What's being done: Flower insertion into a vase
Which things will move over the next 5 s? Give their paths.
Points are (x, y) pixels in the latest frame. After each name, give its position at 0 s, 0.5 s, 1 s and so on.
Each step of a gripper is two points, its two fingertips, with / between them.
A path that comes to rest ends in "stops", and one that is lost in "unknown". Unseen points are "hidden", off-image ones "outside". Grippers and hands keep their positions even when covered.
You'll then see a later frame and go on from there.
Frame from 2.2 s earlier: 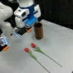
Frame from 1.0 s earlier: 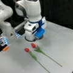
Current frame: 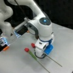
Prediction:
red tulip: (46, 55) (46, 55) (46, 55) (46, 55) (46, 55) (46, 54) (46, 51) (45, 44) (43, 37) (40, 31) (36, 26)
gripper: (43, 55)/(49, 48) (43, 57)/(49, 51) (43, 58)/(49, 51) (44, 58)/(49, 52) (45, 58)/(48, 54) (46, 56)/(47, 56) (48, 53)/(48, 53) (46, 44)/(46, 44) (44, 39)/(44, 38) (40, 32)/(41, 32) (37, 28)/(37, 28)

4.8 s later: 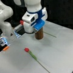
red tulip: (37, 29) (34, 21) (31, 15) (30, 12) (31, 11) (29, 11) (28, 11) (27, 11) (26, 11) (29, 11) (29, 11)
gripper: (38, 30)/(38, 30) (34, 22)/(35, 22) (31, 16)/(31, 15) (31, 13)/(32, 13) (32, 12)/(32, 12) (30, 12)/(31, 12) (27, 14)/(28, 14) (25, 13)/(25, 13) (28, 12)/(28, 12) (30, 13)/(30, 12) (29, 13)/(30, 12)

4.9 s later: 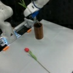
red tulip: (29, 11) (29, 11) (31, 13) (33, 16) (35, 19) (34, 20) stops
gripper: (29, 13)/(30, 12) (29, 13)/(29, 12) (30, 14)/(31, 14) (33, 17)/(33, 17) (34, 19)/(35, 19) (33, 20)/(37, 18) (34, 20)/(39, 16) (30, 22)/(37, 18) (24, 27)/(31, 23) (24, 36)/(32, 31) (26, 50)/(34, 44)

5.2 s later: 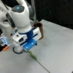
red tulip: (37, 60) (37, 60) (37, 60) (37, 60) (37, 60) (37, 60) (37, 61) (37, 58) (39, 55) (38, 47) (37, 35)
gripper: (27, 52)/(36, 45) (30, 55)/(38, 49) (33, 60)/(41, 54) (35, 65)/(42, 58) (35, 65)/(41, 59) (35, 66)/(41, 59) (37, 64)/(39, 62) (39, 63)/(39, 62) (40, 56)/(40, 56) (39, 48)/(39, 48) (38, 36)/(38, 36)

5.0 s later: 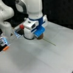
red tulip: (37, 35) (35, 29) (33, 23) (31, 16) (29, 12) (27, 10) (26, 8) (29, 8) (30, 8) (28, 8) (29, 10)
gripper: (38, 36)/(38, 36) (35, 28)/(35, 28) (34, 24)/(34, 24) (31, 16)/(32, 16) (30, 12)/(30, 12) (27, 11)/(28, 11) (27, 9)/(28, 9) (32, 12)/(33, 12) (31, 11)/(32, 10) (29, 10)/(29, 10) (29, 13)/(30, 13)

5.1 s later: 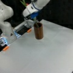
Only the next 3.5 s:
red tulip: (29, 11) (30, 13) (31, 16) (32, 20) stops
gripper: (30, 13)/(30, 13) (31, 15)/(31, 15) (32, 18)/(32, 17) (33, 19)/(34, 18) (31, 20)/(36, 17) (31, 20)/(38, 16) (31, 20)/(38, 16) (28, 26)/(35, 21)

